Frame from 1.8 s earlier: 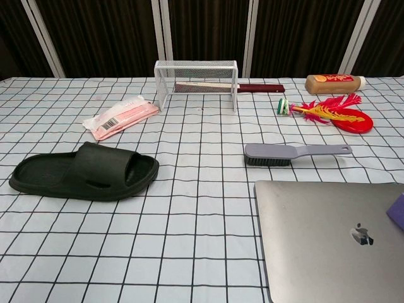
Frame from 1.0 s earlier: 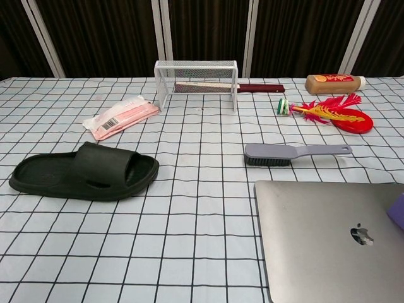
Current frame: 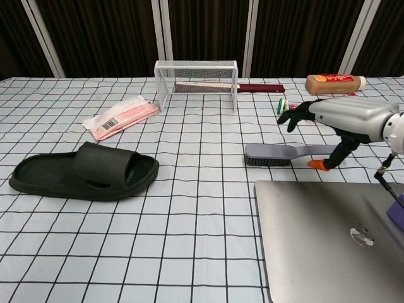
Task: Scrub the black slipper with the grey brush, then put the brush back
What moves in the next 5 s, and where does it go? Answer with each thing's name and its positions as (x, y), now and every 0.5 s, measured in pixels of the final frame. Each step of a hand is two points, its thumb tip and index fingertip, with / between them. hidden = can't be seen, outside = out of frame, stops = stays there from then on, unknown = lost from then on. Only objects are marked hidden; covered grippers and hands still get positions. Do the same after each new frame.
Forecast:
grey brush: (294, 153) (294, 153) (295, 155) (297, 156) (299, 156) (295, 154) (284, 152) (248, 152) (216, 151) (192, 146) (184, 147)
black slipper: (85, 173) (85, 173) (85, 173) (85, 173) (85, 173) (85, 173) (85, 173) (85, 173) (85, 172) (89, 173) (94, 176)
left robot hand: outside outside outside outside outside outside outside (0, 180)/(9, 133) (0, 196)/(22, 154) (0, 201)/(40, 161) (5, 193)/(50, 153)
right robot hand: (308, 163)/(278, 123) (296, 165)/(270, 131) (290, 167)/(271, 142) (288, 166)/(275, 147) (290, 165)/(279, 147) (286, 163)/(274, 145) (275, 162)/(262, 141) (237, 161)/(226, 140) (206, 161)/(196, 140) (182, 156)/(175, 134) (175, 158)/(168, 136)

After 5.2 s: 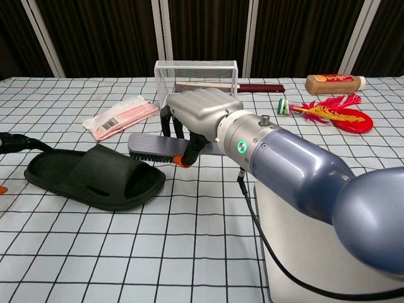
grey brush: (182, 148) (171, 151) (147, 154) (147, 156) (177, 160) (169, 162) (150, 170) (163, 164) (186, 157) (208, 140) (210, 136)
black slipper: (95, 177) (96, 175) (98, 175) (110, 181) (114, 180) (115, 179) (116, 179) (119, 178) (128, 175) stops
left robot hand: (7, 189)/(54, 150) (13, 201)/(59, 166) (20, 201)/(63, 167) (30, 206)/(74, 170) (32, 207)/(76, 171) (33, 208)/(78, 172) (33, 209)/(78, 172) (38, 213)/(85, 175) (39, 216)/(87, 177) (37, 216)/(85, 178) (41, 214)/(88, 176)
right robot hand: (174, 160)/(167, 137) (164, 163)/(157, 140) (143, 167)/(136, 143) (143, 168)/(137, 145) (168, 173)/(158, 149) (158, 175)/(147, 152) (141, 185)/(128, 164) (155, 182)/(139, 162) (176, 174)/(159, 155) (198, 156)/(181, 138) (199, 153)/(182, 135)

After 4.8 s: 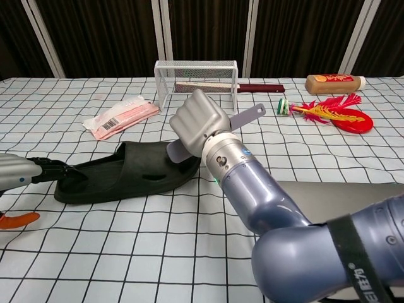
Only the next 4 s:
grey brush: (214, 134) (203, 140) (251, 104) (342, 100) (379, 136) (379, 144) (370, 152) (367, 161) (364, 162)
left robot hand: (39, 215)/(87, 177) (45, 211)/(90, 174) (28, 204)/(82, 136) (0, 174)/(28, 104) (0, 174)/(30, 105) (0, 177)/(31, 109) (0, 176)/(25, 107) (0, 174)/(20, 105) outside
right robot hand: (203, 150)/(186, 133) (192, 157)/(175, 139) (242, 121)/(226, 103) (328, 116)/(315, 95) (371, 149)/(357, 129) (372, 156)/(353, 137) (368, 159)/(336, 136) (366, 159)/(333, 133) (383, 141)/(343, 91)

